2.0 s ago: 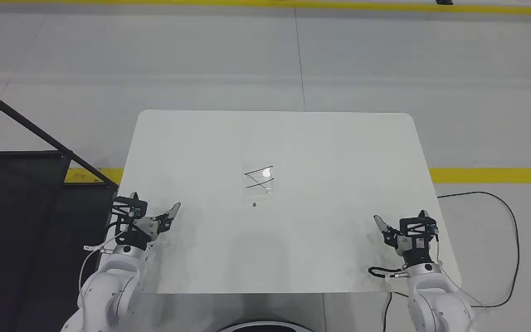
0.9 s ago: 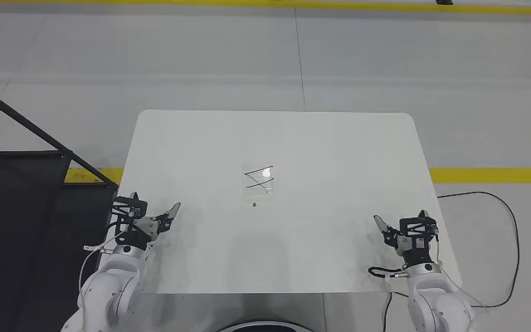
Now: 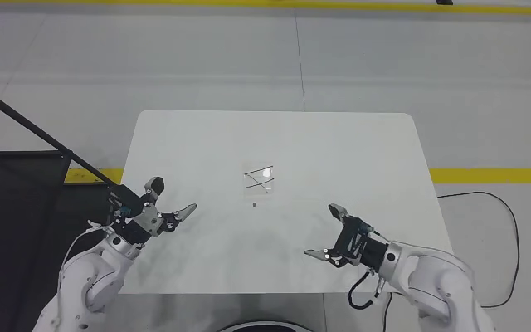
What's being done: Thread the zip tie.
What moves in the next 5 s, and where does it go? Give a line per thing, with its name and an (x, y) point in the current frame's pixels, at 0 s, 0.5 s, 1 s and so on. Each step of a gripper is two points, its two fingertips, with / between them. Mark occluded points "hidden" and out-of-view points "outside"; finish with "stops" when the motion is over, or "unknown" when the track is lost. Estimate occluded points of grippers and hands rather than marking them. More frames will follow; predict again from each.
robot's left gripper: (157, 177)/(198, 208) (176, 173)/(211, 209) (175, 165)/(203, 197) (178, 166)/(205, 198) (173, 164)/(193, 195) (174, 164)/(192, 195) (177, 164)/(196, 196) stops
robot's right gripper: (305, 256)/(332, 204) (290, 266)/(302, 209) (282, 207)/(294, 176) (270, 193)/(292, 171) (268, 172)/(295, 170) (262, 162)/(289, 166) (268, 165)/(279, 168) (268, 163)/(279, 167) (267, 162)/(278, 166) (267, 163)/(276, 167) (267, 165)/(273, 167)

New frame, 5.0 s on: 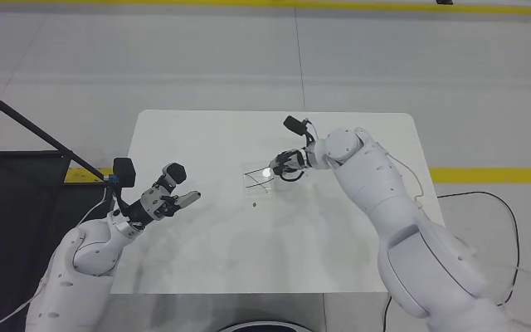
robot's right gripper: (267, 165)/(273, 167) (270, 165)/(270, 165) (270, 163)/(270, 163) (271, 162)/(272, 163) (267, 162)/(273, 163) (266, 161)/(272, 163) (269, 153)/(275, 153) (270, 171)/(277, 167) (261, 187)/(284, 167) (256, 169)/(287, 166) (254, 162)/(292, 165)

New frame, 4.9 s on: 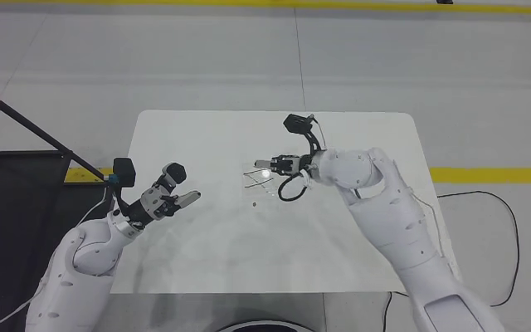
black zip tie: (257, 171) (257, 171) (257, 171) (257, 171) (257, 170) (258, 170) (258, 168) (258, 169) (260, 189) (261, 197) (246, 217)
robot's left gripper: (180, 165)/(199, 197) (180, 165)/(199, 197) (180, 165)/(199, 197) (180, 165)/(199, 197) (180, 165)/(199, 197) (180, 165)/(199, 197) (180, 165)/(199, 197) (180, 165)/(200, 196) (194, 176)/(202, 216) (191, 175)/(190, 215) (217, 185)/(209, 218)
robot's right gripper: (255, 164)/(290, 165) (257, 164)/(290, 165) (264, 166)/(281, 167) (265, 167)/(277, 167) (266, 166)/(274, 167) (268, 165)/(269, 165) (268, 162)/(268, 162) (267, 160)/(267, 160) (272, 180)/(272, 179) (275, 192)/(276, 191) (261, 211)/(261, 210)

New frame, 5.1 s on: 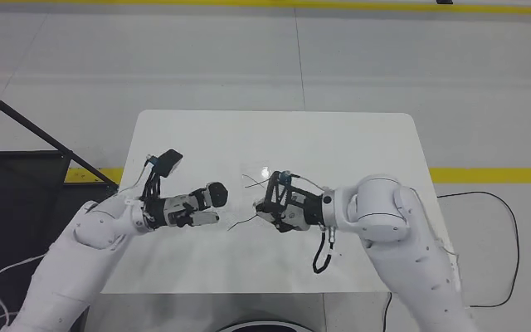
black zip tie: (242, 222) (248, 230) (248, 230) (248, 230) (247, 225) (243, 229) (242, 233) (245, 233) (247, 230) (249, 225) (245, 214)
robot's left gripper: (226, 190)/(215, 220) (232, 196)/(214, 213) (233, 198)/(216, 216) (233, 198)/(216, 216) (235, 206)/(223, 226) (246, 220)/(237, 227) (251, 227)/(244, 231) (252, 232)/(248, 235) (251, 232)/(251, 232) (250, 227)/(250, 228) (243, 213)/(243, 214)
robot's right gripper: (256, 214)/(256, 213) (262, 220)/(262, 219) (263, 220)/(263, 219) (263, 220)/(263, 219) (262, 216)/(262, 215) (257, 225)/(257, 224) (259, 224)/(259, 224) (262, 224)/(261, 223) (263, 224)/(263, 223) (274, 241)/(268, 197) (299, 236)/(292, 169)

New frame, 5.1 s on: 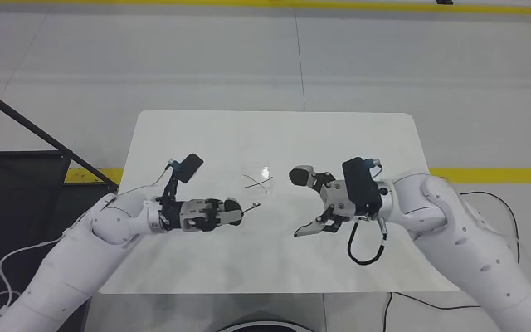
black zip tie: (244, 212) (249, 206) (248, 202) (248, 200) (246, 197) (245, 195) (245, 193) (246, 195) (245, 203) (245, 201) (239, 195)
robot's left gripper: (244, 213)/(244, 213) (250, 206)/(250, 207) (249, 202)/(249, 202) (250, 201)/(250, 201) (247, 196)/(247, 197) (246, 195)/(246, 195) (246, 195)/(246, 195) (238, 180)/(235, 210) (244, 190)/(243, 212) (248, 194)/(248, 210) (248, 201)/(248, 202)
robot's right gripper: (297, 237)/(292, 170) (281, 217)/(282, 169) (272, 209)/(274, 174) (259, 190)/(259, 190) (258, 191)/(258, 185) (253, 196)/(254, 184) (250, 185)/(250, 185) (253, 187)/(253, 187) (252, 194)/(252, 194) stops

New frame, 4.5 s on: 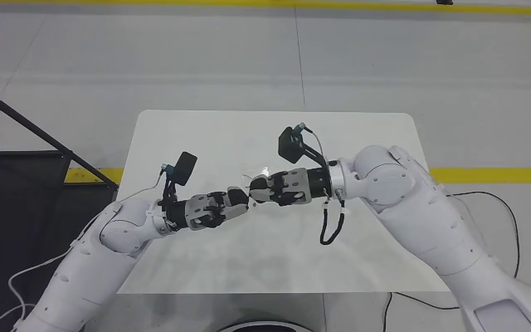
black zip tie: (245, 201) (239, 195) (234, 188) (230, 183) (233, 182) (235, 180) (234, 180) (233, 179) (234, 179) (234, 178) (232, 182)
robot's left gripper: (248, 194)/(248, 210) (248, 201)/(248, 202) (238, 184)/(238, 185) (236, 180)/(236, 180) (240, 179)/(240, 179) (239, 175)/(239, 176) (239, 175)/(239, 176) (237, 175)/(237, 175) (237, 172)/(237, 177) (238, 167)/(237, 182) (237, 166)/(237, 179)
robot's right gripper: (249, 194)/(249, 194) (248, 193)/(248, 193) (261, 208)/(263, 177) (258, 220)/(261, 182) (235, 211)/(239, 185) (232, 200)/(234, 190) (230, 204)/(232, 191) (230, 198)/(230, 197) (230, 198)/(230, 198) (230, 199)/(231, 199) (230, 202)/(231, 202)

